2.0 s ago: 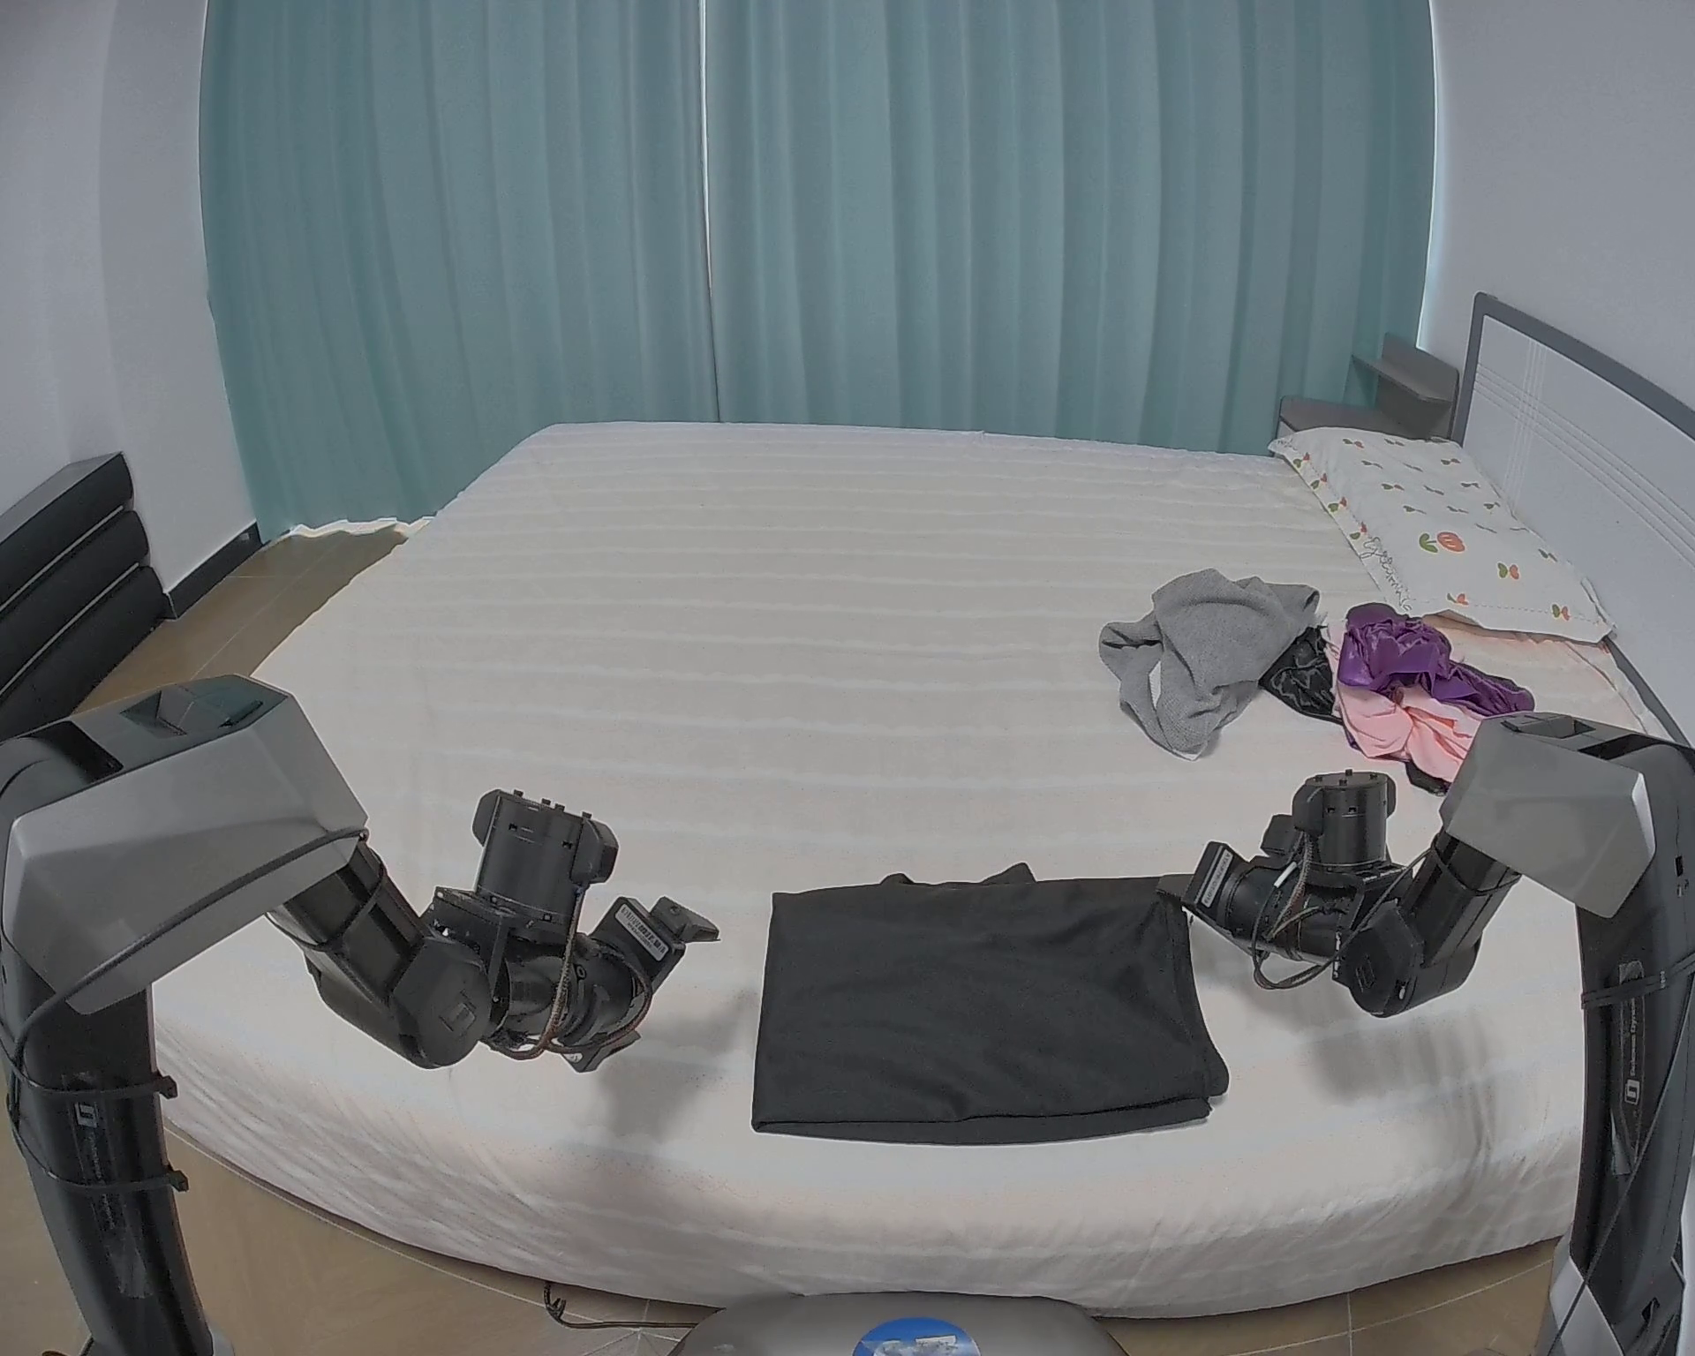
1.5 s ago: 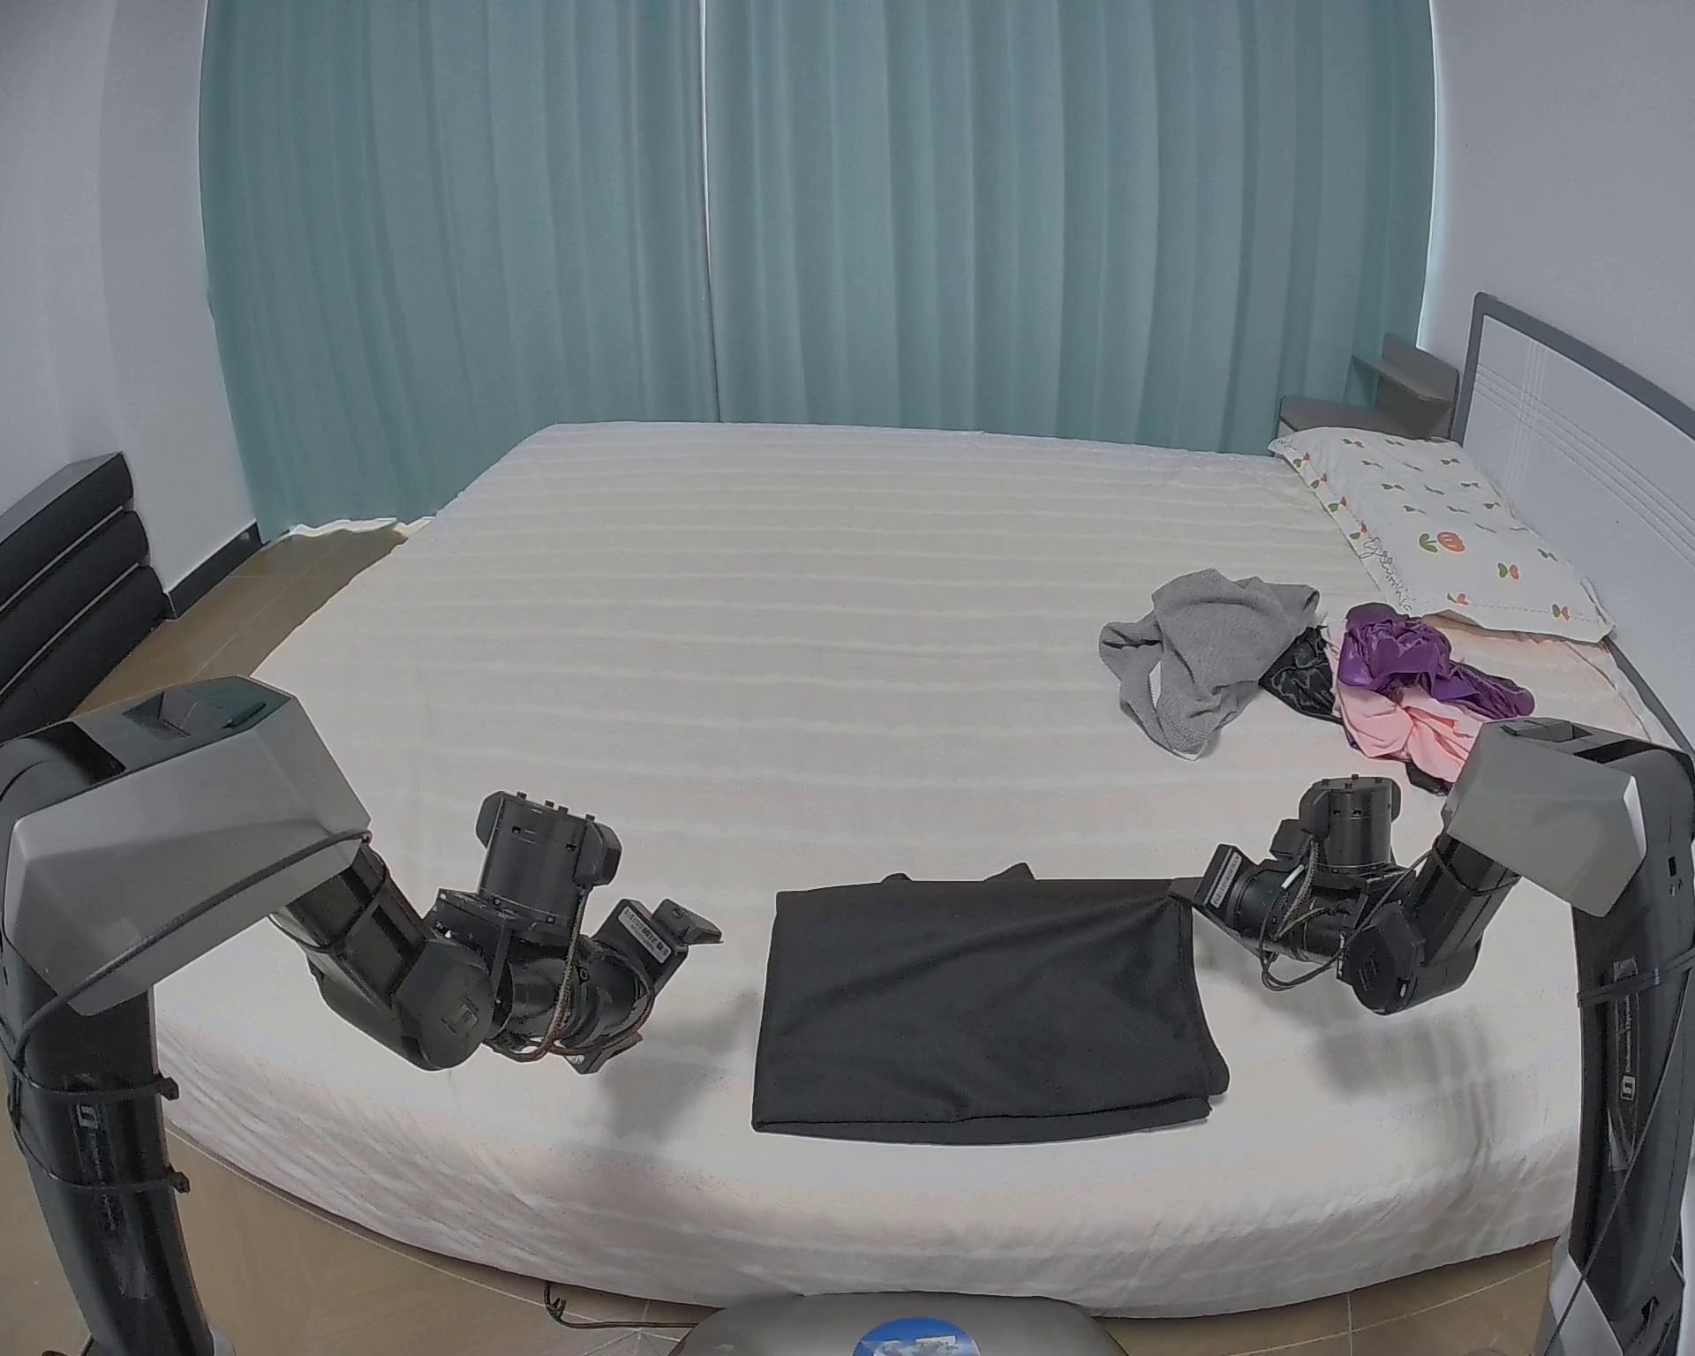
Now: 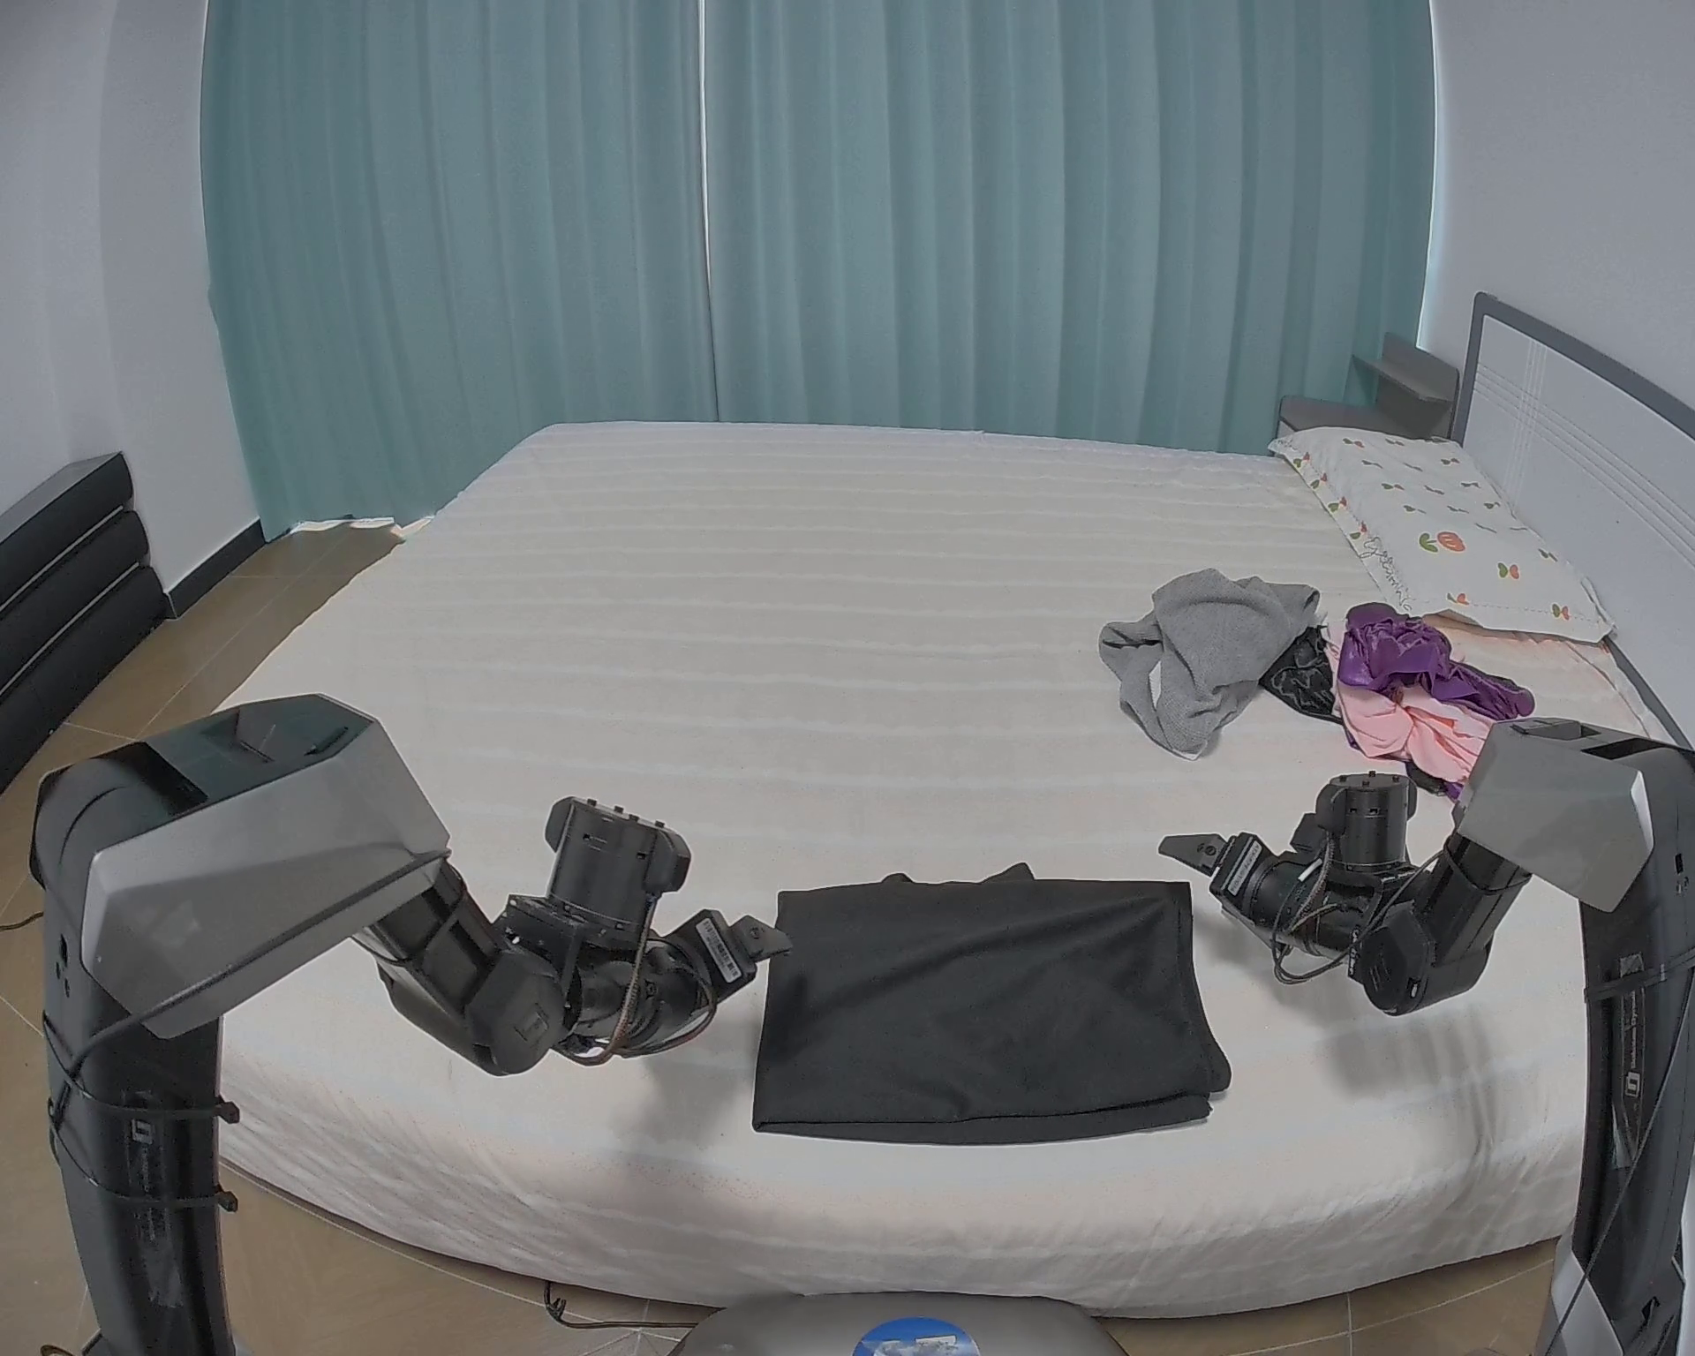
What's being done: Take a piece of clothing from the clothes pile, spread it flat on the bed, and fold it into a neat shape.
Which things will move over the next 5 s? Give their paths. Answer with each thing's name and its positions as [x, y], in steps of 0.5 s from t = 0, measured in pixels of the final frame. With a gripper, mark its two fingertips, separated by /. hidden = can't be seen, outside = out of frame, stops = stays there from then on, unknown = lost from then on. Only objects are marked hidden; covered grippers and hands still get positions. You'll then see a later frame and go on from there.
robot's left gripper: [682, 1013]/[780, 948] [745, 993]/[847, 943] [784, 984]/[820, 966] [792, 977]/[800, 973] [791, 971]/[797, 967] [788, 969]/[795, 965] [768, 968]/[774, 963] [747, 965]/[753, 960] [746, 971]/[753, 966] [751, 974]/[759, 968] [706, 999]/[791, 919]

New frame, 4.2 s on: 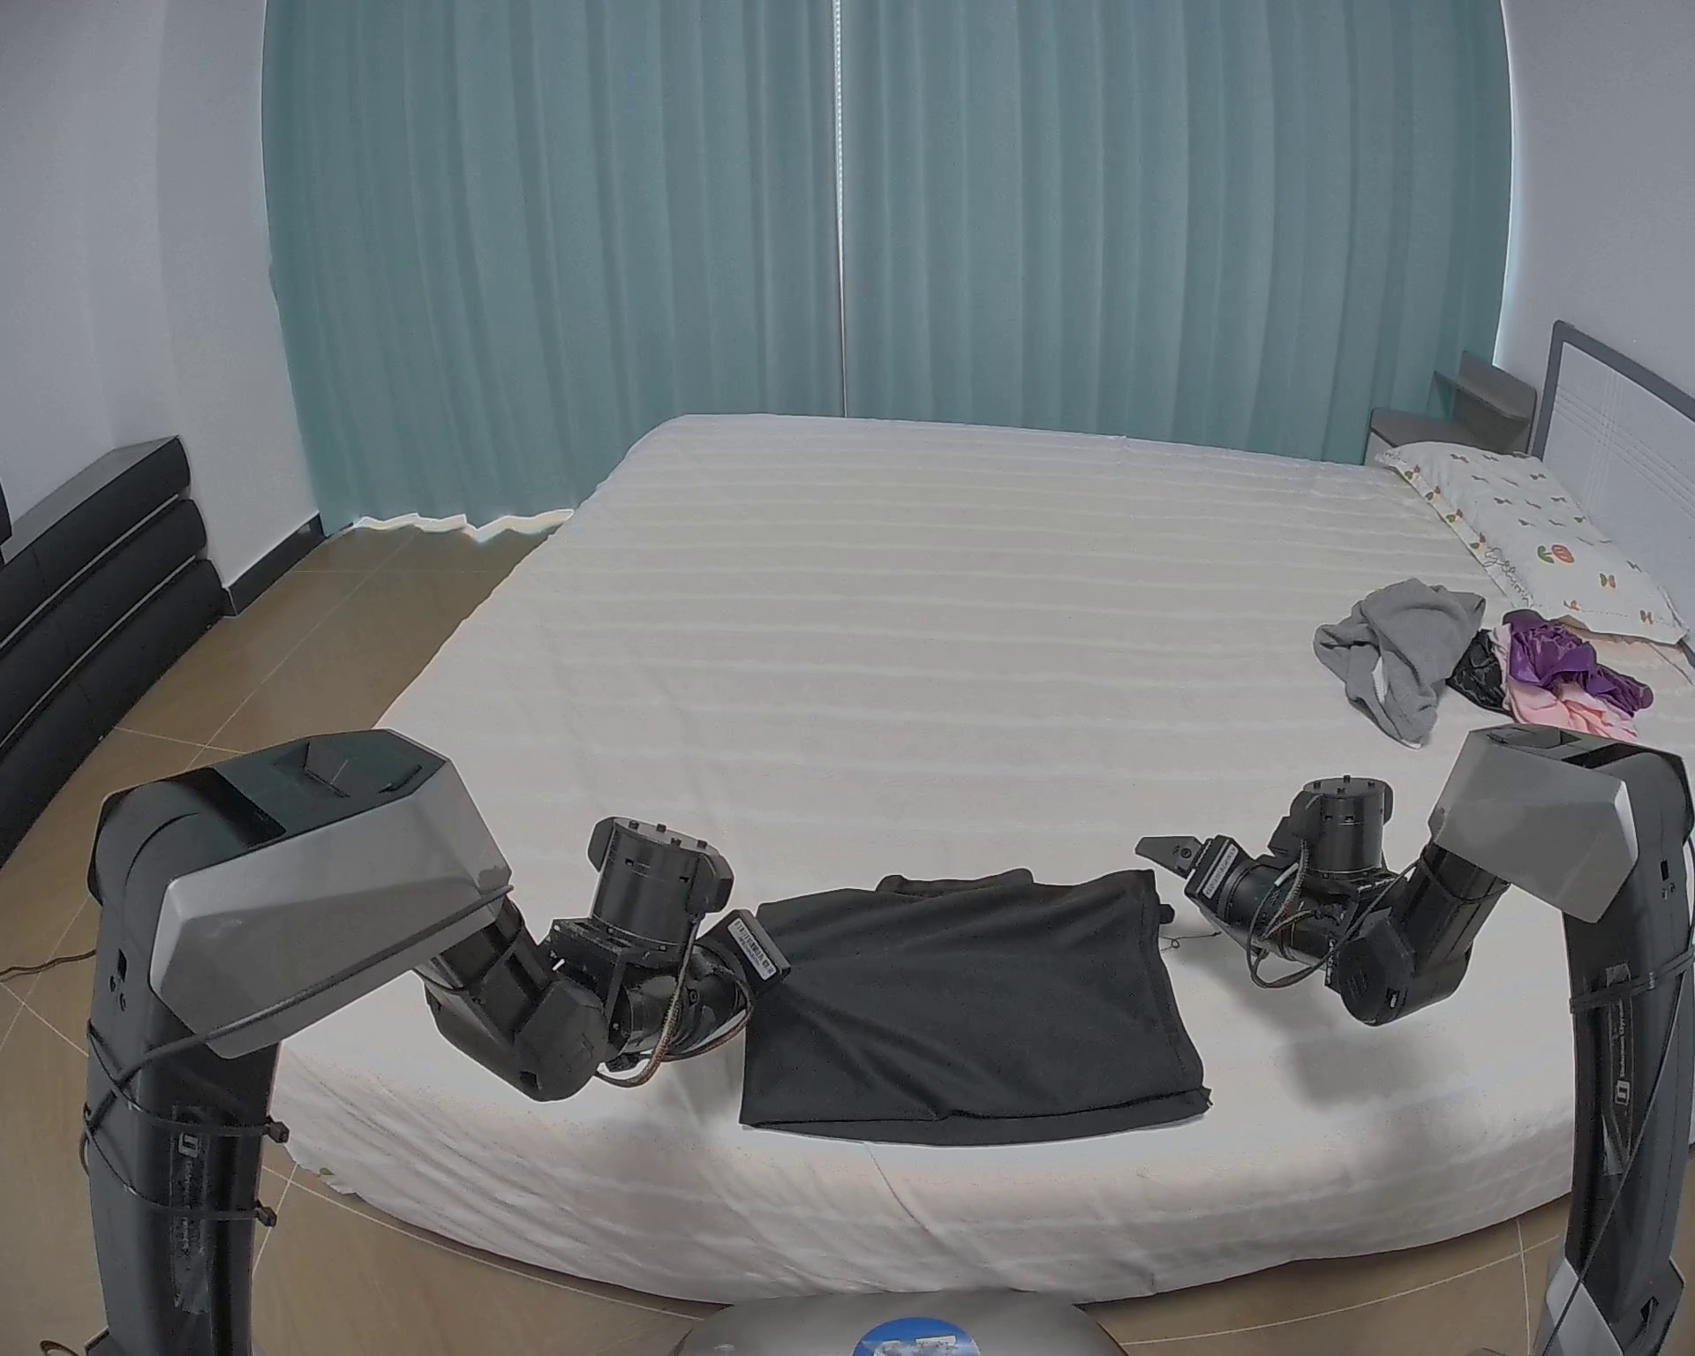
robot's left gripper: [751, 974]/[758, 969] [727, 991]/[785, 945] [685, 981]/[762, 894] [616, 977]/[688, 885] [488, 902]/[567, 801] [261, 872]/[342, 773] [96, 983]/[171, 933] [6, 1029]/[74, 1010] outside outside/[22, 1053] [52, 1102]/[175, 1172]
robot's right gripper: [1147, 848]/[1208, 905] [1147, 847]/[1209, 904] [1145, 854]/[1208, 911] [1155, 843]/[1222, 902] [1265, 807]/[1333, 866] [1409, 801]/[1473, 840] [1530, 816]/[1582, 836] [1547, 1111]/[1606, 1043] [1693, 1113]/outside [1668, 1072]/outside [1576, 1146]/[1674, 1060]

